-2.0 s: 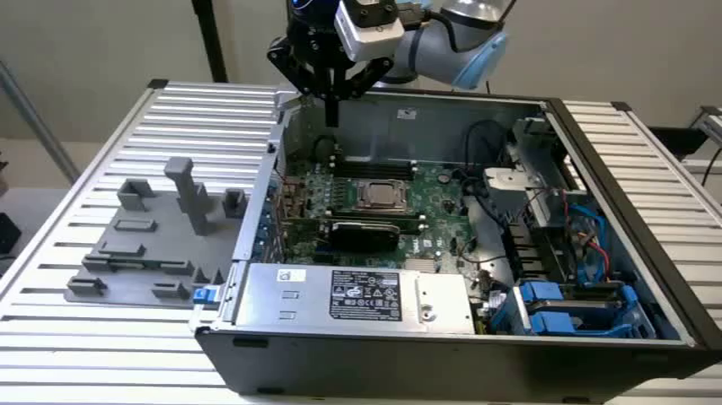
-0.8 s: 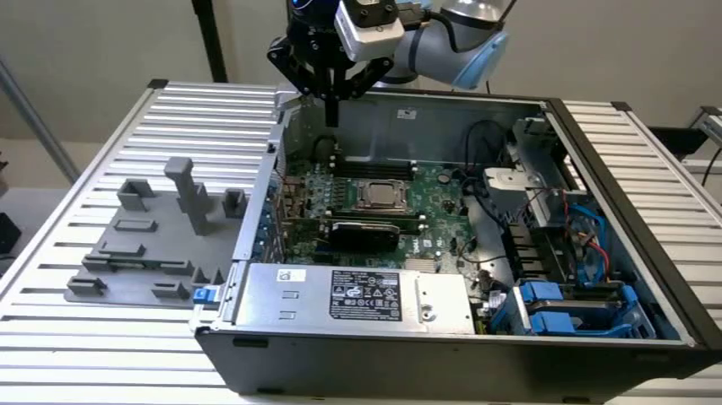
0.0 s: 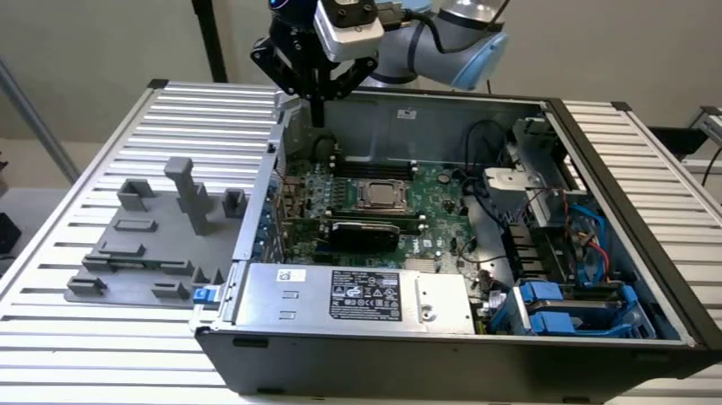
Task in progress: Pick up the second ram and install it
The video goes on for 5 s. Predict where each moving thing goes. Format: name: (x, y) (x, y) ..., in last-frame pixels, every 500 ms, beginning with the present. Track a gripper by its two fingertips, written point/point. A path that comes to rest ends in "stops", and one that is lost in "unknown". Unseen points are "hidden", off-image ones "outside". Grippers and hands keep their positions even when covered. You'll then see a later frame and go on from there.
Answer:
black robot gripper: (315, 126)/(322, 126) (290, 130)/(297, 130) (269, 132)/(276, 132) (248, 136)/(255, 136) (227, 139)/(234, 139) (206, 141)/(213, 142) (184, 144)/(191, 145) (164, 148)/(171, 149) (144, 152)/(151, 153) (124, 156)/(131, 157) (106, 162)/(113, 163)

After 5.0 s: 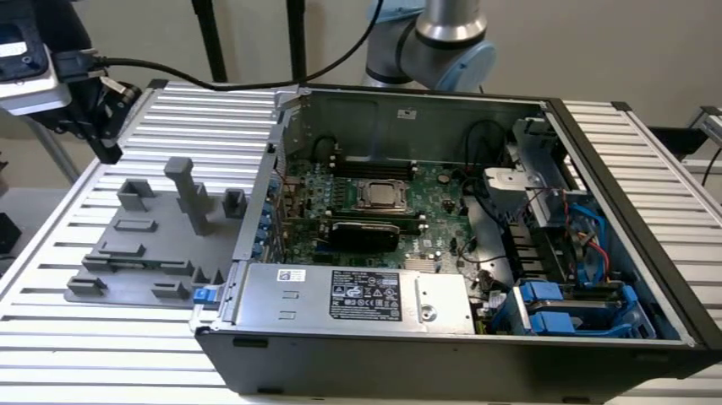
black robot gripper: (106, 162)/(113, 163) (93, 168)/(100, 169) (86, 172)/(92, 173) (86, 172)/(92, 173) (86, 172)/(92, 173) (86, 173)/(93, 174) (86, 174)/(93, 175) (86, 175)/(93, 176) stops

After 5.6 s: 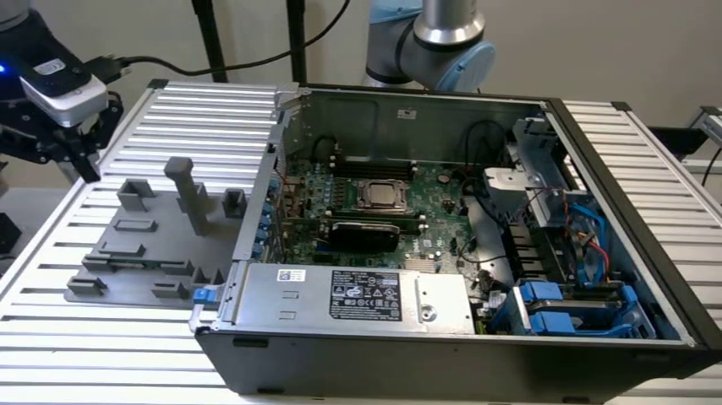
black robot gripper: (89, 182)/(96, 181) (90, 184)/(97, 183) (91, 186)/(98, 185) (93, 188)/(100, 186) (94, 190)/(100, 188) (95, 192)/(102, 190) (95, 195)/(102, 192) (97, 197)/(103, 194) (98, 199)/(103, 196) stops

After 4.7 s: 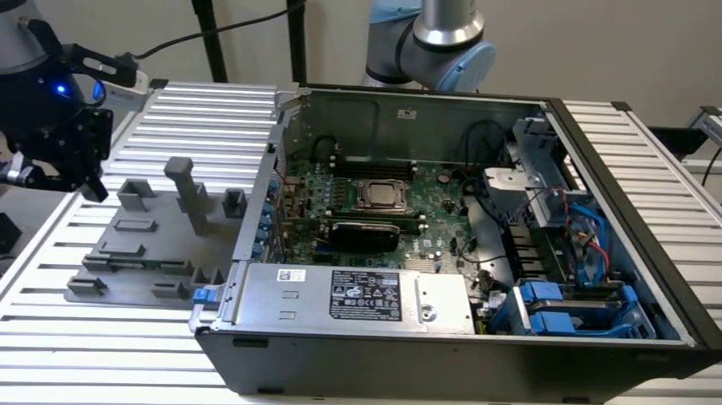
black robot gripper: (99, 202)/(104, 199) (100, 205)/(104, 201) (102, 207)/(106, 204) (107, 210)/(110, 206) (112, 213)/(115, 209) (116, 218)/(119, 212) (116, 228)/(122, 215) (116, 237)/(125, 219) (118, 244)/(127, 226) (120, 249)/(129, 231) (122, 254)/(130, 236)

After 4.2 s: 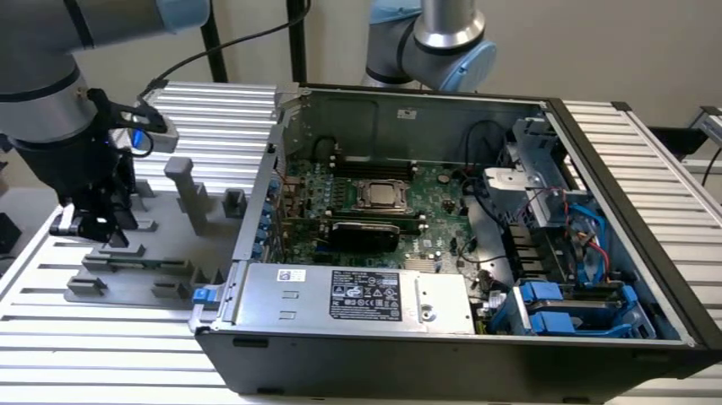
black robot gripper: (118, 246)/(128, 228) (121, 251)/(129, 233) (123, 256)/(131, 238) (125, 260)/(133, 242) (127, 265)/(135, 247) (129, 268)/(137, 251) (132, 270)/(140, 253) stops

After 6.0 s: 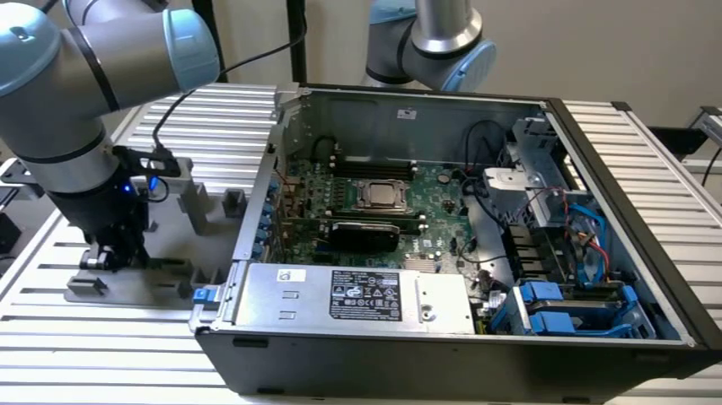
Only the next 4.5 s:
green RAM stick: (137, 263) (136, 263) (136, 262) (136, 262) (135, 261) (133, 256) (129, 250) (125, 241) (122, 231) (118, 219)
black robot gripper: (138, 264)/(139, 261) (137, 264)/(138, 260) (137, 263)/(138, 260) (137, 263)/(138, 259) (137, 262)/(138, 259) (134, 257)/(135, 254) (130, 251)/(131, 248) (125, 242)/(126, 239) (121, 231)/(122, 228) (118, 219)/(120, 216)

